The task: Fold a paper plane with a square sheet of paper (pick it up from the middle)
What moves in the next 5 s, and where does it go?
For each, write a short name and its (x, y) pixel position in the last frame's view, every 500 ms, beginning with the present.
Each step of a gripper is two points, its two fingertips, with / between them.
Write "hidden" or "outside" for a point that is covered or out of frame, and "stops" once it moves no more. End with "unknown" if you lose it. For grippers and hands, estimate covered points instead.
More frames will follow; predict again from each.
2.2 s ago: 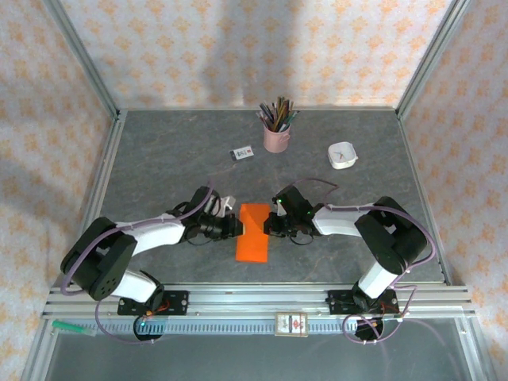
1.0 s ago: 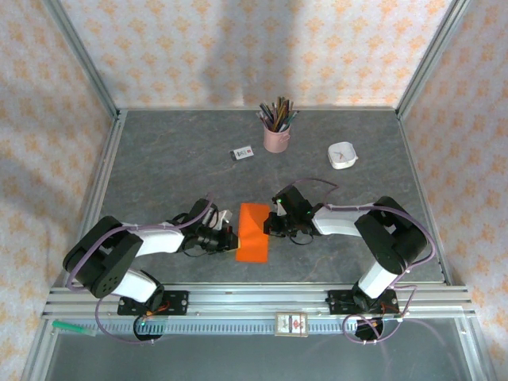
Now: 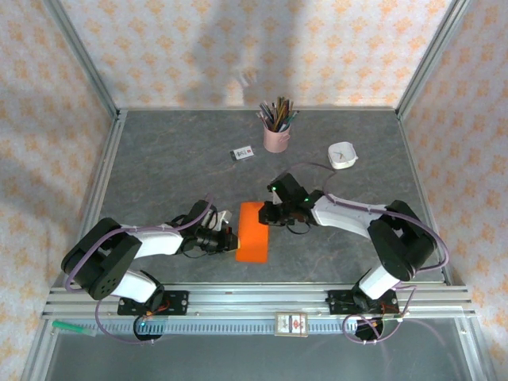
robot's right gripper: (261, 219)/(264, 220) (239, 228)/(239, 228) (236, 232)/(236, 232) (237, 229)/(237, 229) (240, 218)/(240, 218) (240, 216)/(240, 216) (240, 213)/(240, 213) (242, 202)/(242, 202) (248, 194)/(248, 194) (240, 216)/(240, 216) (241, 216)/(241, 216)

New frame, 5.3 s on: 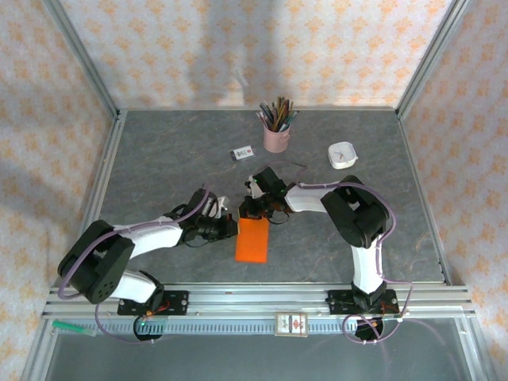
robot's left gripper: (239, 231)/(239, 231) (242, 233)/(242, 233) (241, 243)/(242, 243) (241, 257)/(241, 257) (242, 258)/(242, 258) (247, 233)/(248, 233) (242, 228)/(242, 228) (237, 230)/(237, 230) stops
robot's right gripper: (241, 216)/(241, 216) (241, 216)/(241, 216) (241, 216)/(241, 216) (241, 216)/(241, 216) (241, 216)/(241, 216) (258, 200)/(263, 201) (262, 236)/(269, 236) (251, 252)/(260, 253) (252, 252)/(262, 253) (248, 250)/(259, 250) (248, 246)/(260, 246)

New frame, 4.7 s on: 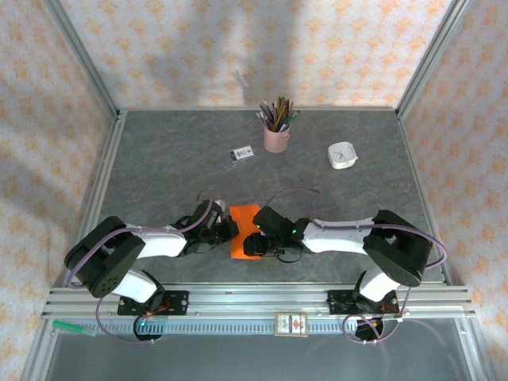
robot's left gripper: (238, 230)/(238, 230) (238, 230)/(238, 230) (238, 230)/(238, 230) (238, 230)/(238, 230) (238, 230)/(238, 229) (237, 228)/(240, 227) (236, 227)/(248, 229) (253, 246)/(268, 259) (259, 245)/(268, 252) (264, 248)/(264, 248) (263, 250)/(264, 250)
robot's right gripper: (247, 249)/(258, 249) (248, 243)/(260, 243) (247, 233)/(258, 233) (250, 229)/(259, 231) (254, 228)/(258, 229) (257, 230)/(257, 230) (262, 232)/(262, 232) (263, 230)/(263, 230) (263, 230)/(263, 230) (263, 230)/(263, 230) (269, 217)/(276, 221)

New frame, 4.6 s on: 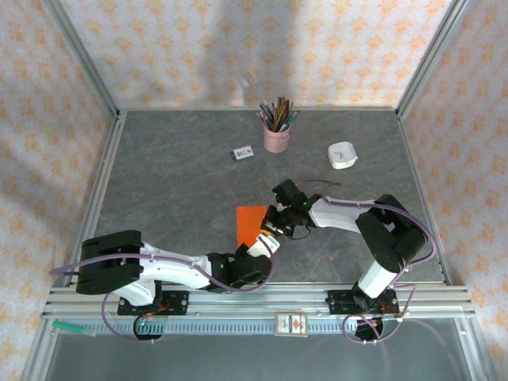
robot's left gripper: (265, 248)/(265, 249) (262, 252)/(262, 253) (254, 250)/(255, 250) (249, 244)/(250, 244) (244, 241)/(244, 241) (241, 241)/(241, 241) stops
robot's right gripper: (262, 230)/(263, 231) (268, 212)/(275, 216) (255, 221)/(258, 222) stops

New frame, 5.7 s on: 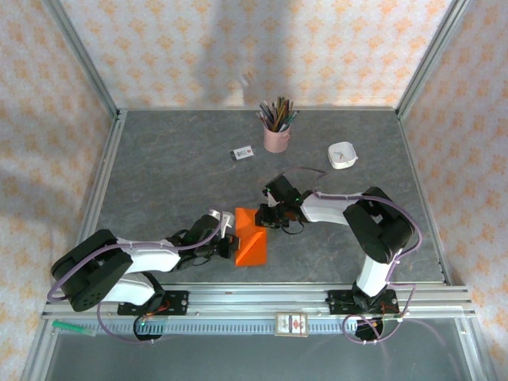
robot's right gripper: (257, 223)/(260, 223) (257, 223)/(260, 223) (257, 223)/(260, 223) (257, 223)/(260, 223) (257, 223)/(260, 223) (256, 219)/(261, 220) (261, 212)/(264, 212) (248, 253)/(248, 253) (237, 255)/(237, 255) stops

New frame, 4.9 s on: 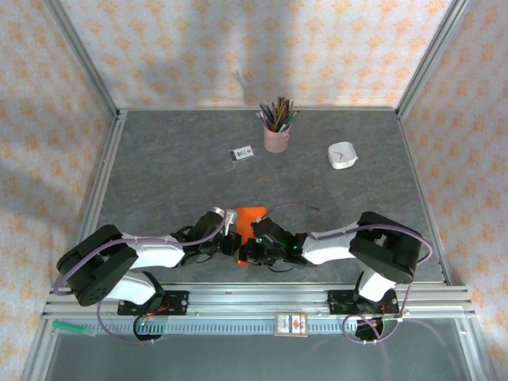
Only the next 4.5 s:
robot's right gripper: (239, 256)/(239, 256) (241, 258)/(241, 258) (240, 262)/(240, 262) (240, 267)/(240, 267) (247, 249)/(247, 249) (249, 248)/(249, 248) (251, 244)/(251, 244) (255, 236)/(255, 236) (259, 235)/(259, 235) (254, 232)/(254, 232)

